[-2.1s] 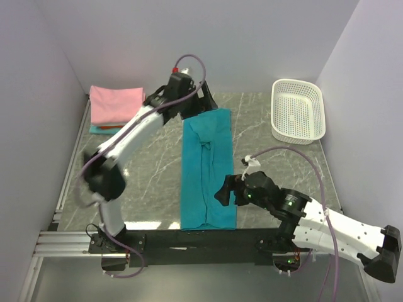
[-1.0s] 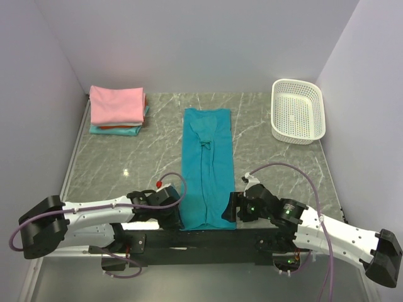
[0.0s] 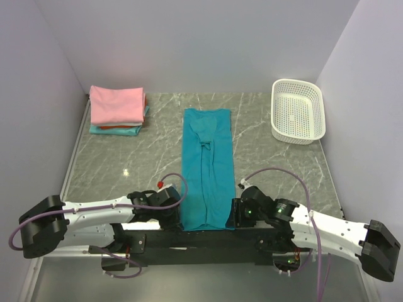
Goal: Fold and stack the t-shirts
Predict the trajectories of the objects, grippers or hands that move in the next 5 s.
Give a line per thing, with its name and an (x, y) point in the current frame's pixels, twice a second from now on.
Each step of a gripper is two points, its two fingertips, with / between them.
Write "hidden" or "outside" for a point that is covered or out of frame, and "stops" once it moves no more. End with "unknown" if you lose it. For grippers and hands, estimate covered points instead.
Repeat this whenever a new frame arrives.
teal t-shirt: (207, 170) (207, 166) (207, 159) (207, 149) (207, 146) (207, 145) (207, 145) (207, 145) (207, 146) (207, 151) (207, 155)
robot's left gripper: (183, 228)/(183, 228) (184, 226)/(184, 226) (191, 189)/(191, 189) (188, 152)/(188, 152) (186, 146)/(186, 146) (186, 145)/(189, 144) (177, 146)/(194, 141) (172, 182)/(188, 176) (180, 181)/(184, 180) (184, 178)/(184, 178) (181, 182)/(181, 182)
robot's right gripper: (226, 226)/(233, 225) (231, 227)/(231, 227) (227, 190)/(227, 190) (227, 151)/(227, 151) (226, 145)/(226, 145) (227, 145)/(227, 145) (223, 142)/(237, 146) (227, 171)/(243, 176) (227, 174)/(241, 178) (227, 177)/(236, 180) (228, 182)/(228, 182)

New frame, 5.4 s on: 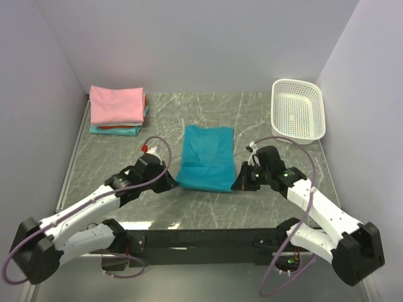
teal t-shirt: (207, 159) (208, 167) (209, 164) (210, 160) (209, 154) (210, 150) (211, 150) (211, 150) (211, 150) (213, 151) (204, 145)
robot's left gripper: (177, 184)/(177, 184) (174, 180)/(174, 180) (179, 154)/(179, 154) (183, 137)/(183, 137) (184, 130)/(184, 130) (188, 127)/(188, 127) (179, 131)/(195, 125) (174, 145)/(191, 140) (182, 149)/(195, 145) (195, 151)/(197, 150) (190, 143)/(190, 143)
robot's right gripper: (232, 188)/(232, 188) (234, 190)/(234, 190) (234, 170)/(234, 170) (235, 153)/(235, 153) (234, 143)/(234, 143) (235, 138)/(235, 138) (234, 130)/(245, 137) (240, 145)/(254, 152) (251, 155)/(268, 162) (251, 161)/(269, 166) (254, 162)/(272, 167)

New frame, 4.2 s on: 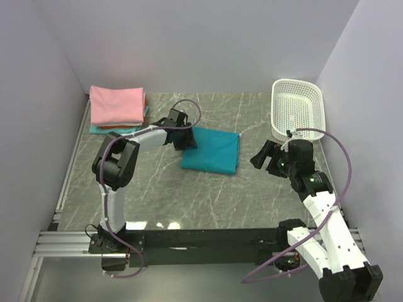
teal t-shirt: (211, 150) (215, 152) (194, 140) (162, 121) (144, 109) (137, 99) (128, 92) (122, 99) (117, 102) stops
robot's left gripper: (187, 149)/(197, 147) (197, 148)/(198, 148) (178, 133)/(178, 133) (147, 107)/(147, 107) (130, 91)/(131, 91) (126, 83)/(126, 83) (111, 80)/(111, 80) (100, 92)/(100, 92) (84, 96)/(101, 97) (76, 88)/(96, 78) (126, 103)/(144, 92)
robot's right gripper: (252, 159)/(268, 165) (252, 164)/(270, 169) (255, 162)/(273, 167) (255, 162)/(273, 167) (256, 162)/(274, 167) (256, 162)/(274, 168) (259, 161)/(277, 167) (262, 162)/(281, 169) (265, 164)/(284, 172) (264, 164)/(283, 172) (263, 161)/(282, 169)

